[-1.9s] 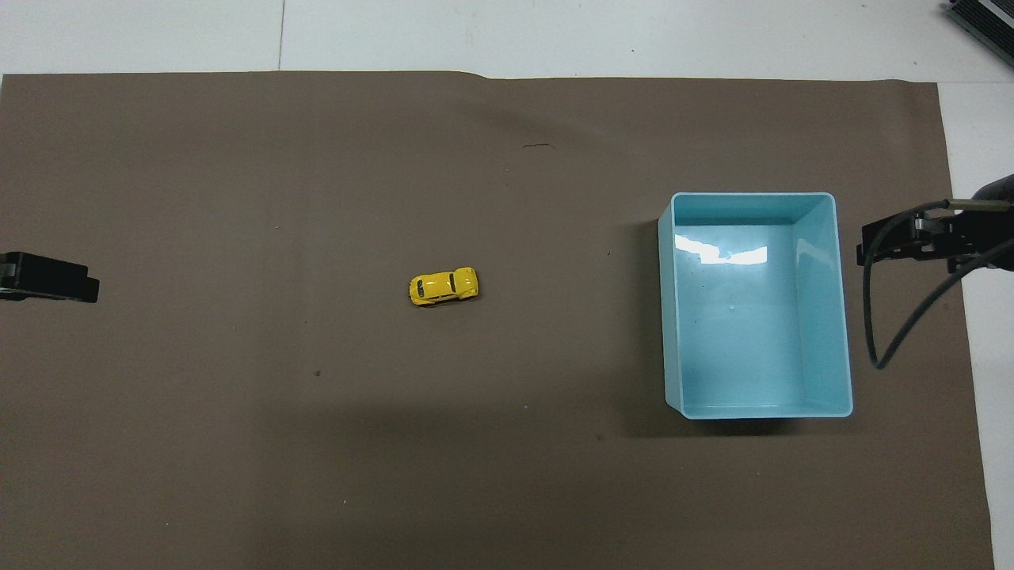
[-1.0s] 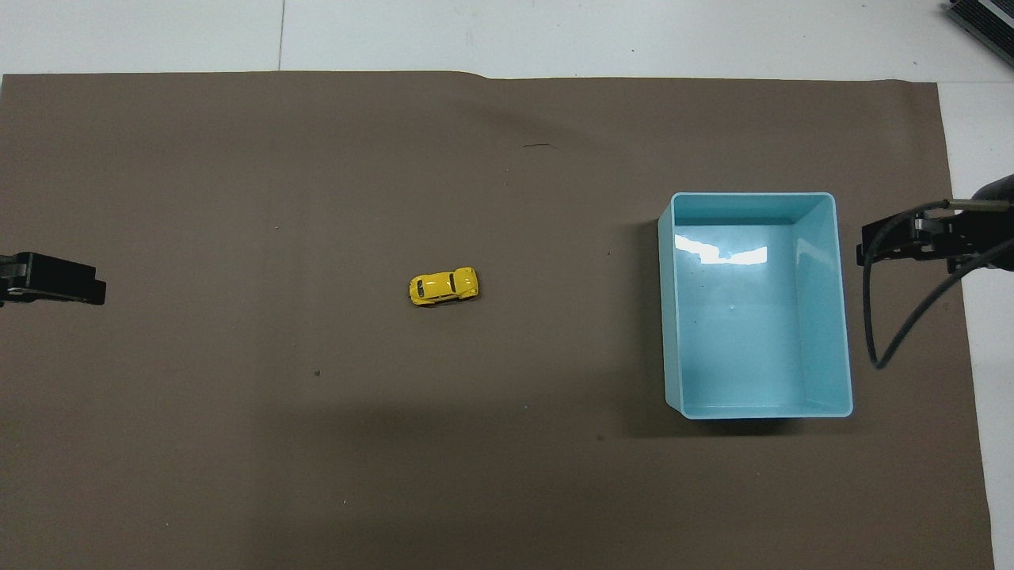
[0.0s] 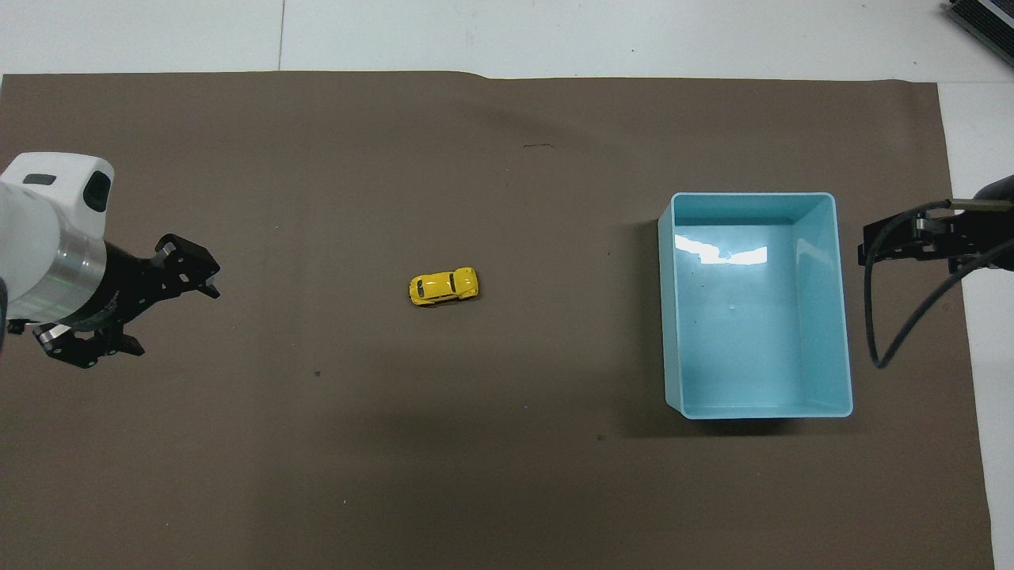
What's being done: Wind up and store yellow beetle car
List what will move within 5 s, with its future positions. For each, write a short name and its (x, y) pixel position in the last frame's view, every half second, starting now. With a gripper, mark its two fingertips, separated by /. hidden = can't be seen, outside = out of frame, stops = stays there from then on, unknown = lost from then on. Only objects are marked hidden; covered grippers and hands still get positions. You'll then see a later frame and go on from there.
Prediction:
yellow beetle toy car: (444, 287) (444, 287) (444, 287) (444, 287) (444, 287) (444, 287) (444, 293) (417, 294) (379, 295) (364, 293) (392, 291)
robot's left gripper: (207, 289)/(138, 344) (244, 274)/(219, 347) (309, 253)/(314, 320) (399, 252)/(408, 311) (423, 254)/(434, 310) (442, 271)/(450, 315) (444, 278)/(447, 304) (422, 279)/(424, 305) (376, 278)/(378, 304) (361, 277)/(363, 303) (354, 264)/(355, 312)

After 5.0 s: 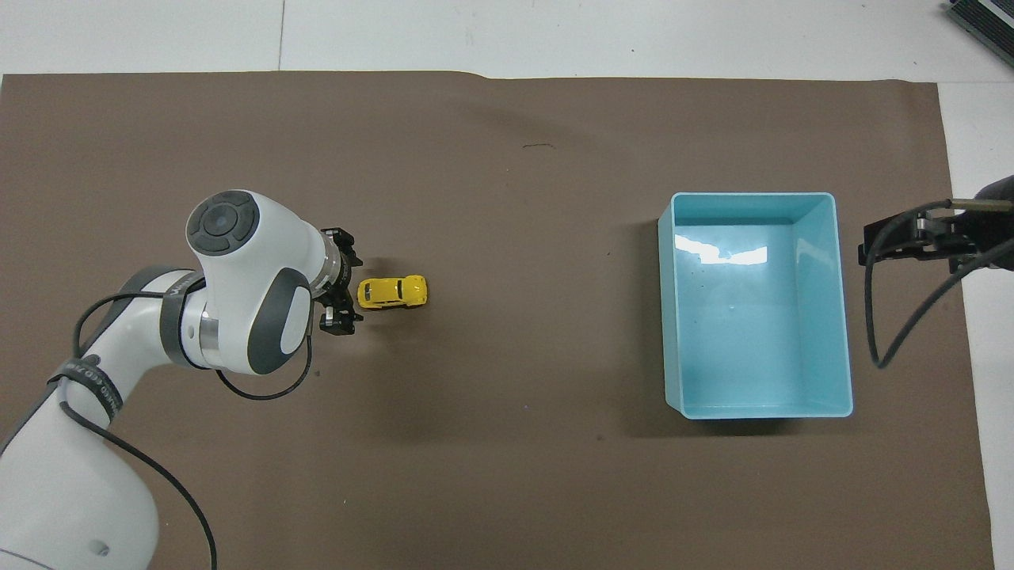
yellow beetle toy car: (393, 291) (558, 277) (612, 271) (626, 269) stops
robot's left gripper: (354, 263)/(355, 312) (352, 244)/(353, 301) (339, 212)/(339, 272) (329, 184)/(322, 248) (289, 181)/(255, 241) (252, 219)/(191, 256) (196, 244)/(124, 258) (162, 258)/(84, 260) (105, 286)/(14, 286) (88, 296)/outside (89, 304)/outside
robot's right gripper: (952, 262)/(866, 255) (952, 262)/(866, 255) (952, 262)/(866, 255) (952, 262)/(866, 255) (950, 265)/(865, 258) (925, 257)/(841, 253) (850, 246)/(773, 228) (770, 248)/(705, 205) (719, 255)/(680, 195) (656, 262)/(646, 200) (628, 284)/(625, 228)

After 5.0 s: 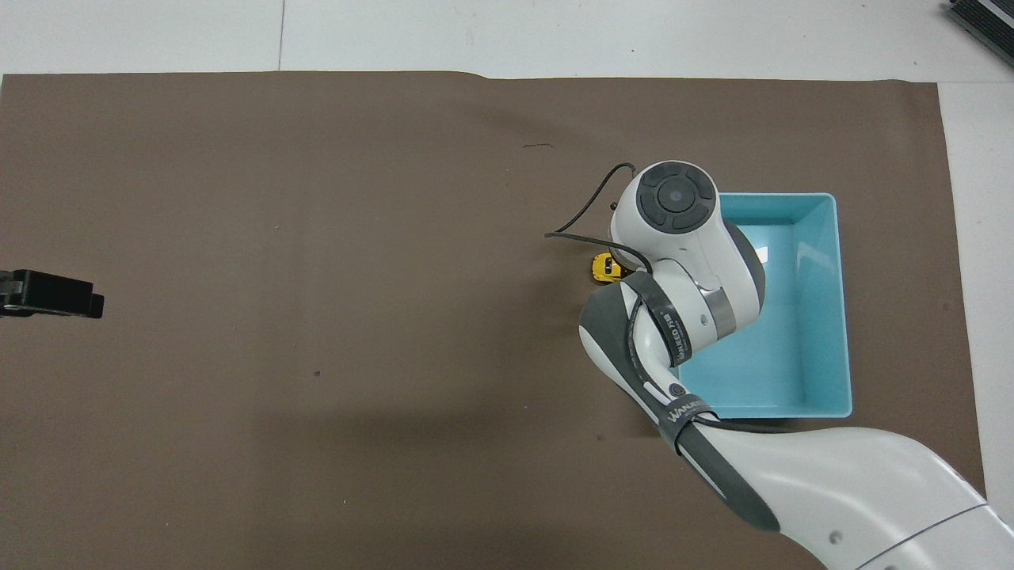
yellow beetle toy car: (626, 269) (626, 269) (612, 269) (608, 257) (632, 249) (694, 251) (770, 268) (774, 297) (759, 317) (744, 335) (735, 345)
robot's right gripper: (628, 285)/(625, 229) (629, 293)/(625, 251) (620, 283)/(616, 257) (614, 266)/(608, 238) (631, 261)/(614, 234) (690, 258)/(663, 239) (786, 264)/(754, 258) (790, 296)/(760, 296) (772, 315)/(744, 315) (755, 334)/(729, 334) (762, 335)/(716, 335)

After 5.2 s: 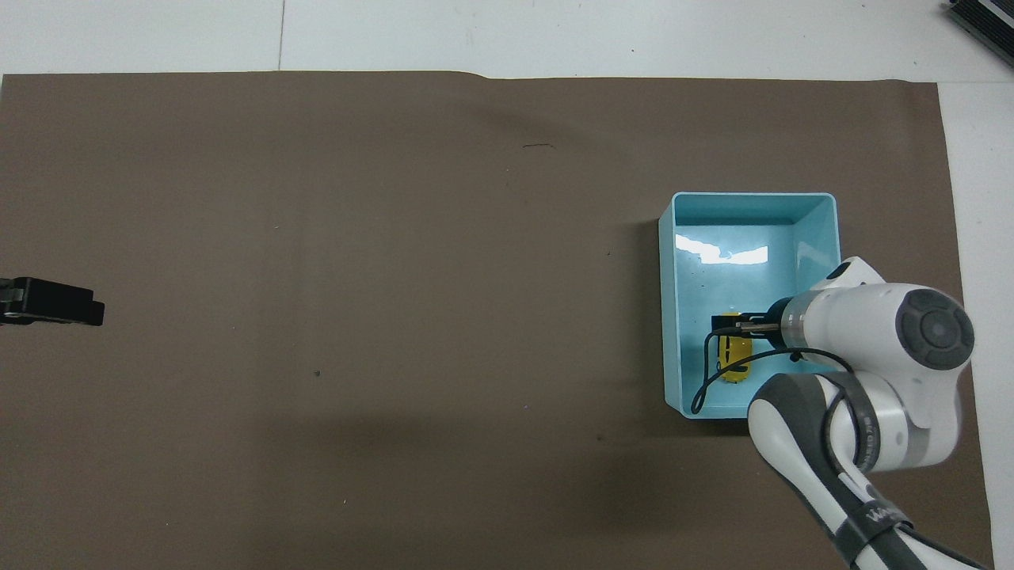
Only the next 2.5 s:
robot's right gripper: (777, 323)/(720, 323) (837, 281)/(770, 279) (915, 279)/(836, 272) (977, 289)/(887, 279) (971, 284)/(882, 274) (971, 284)/(882, 274)

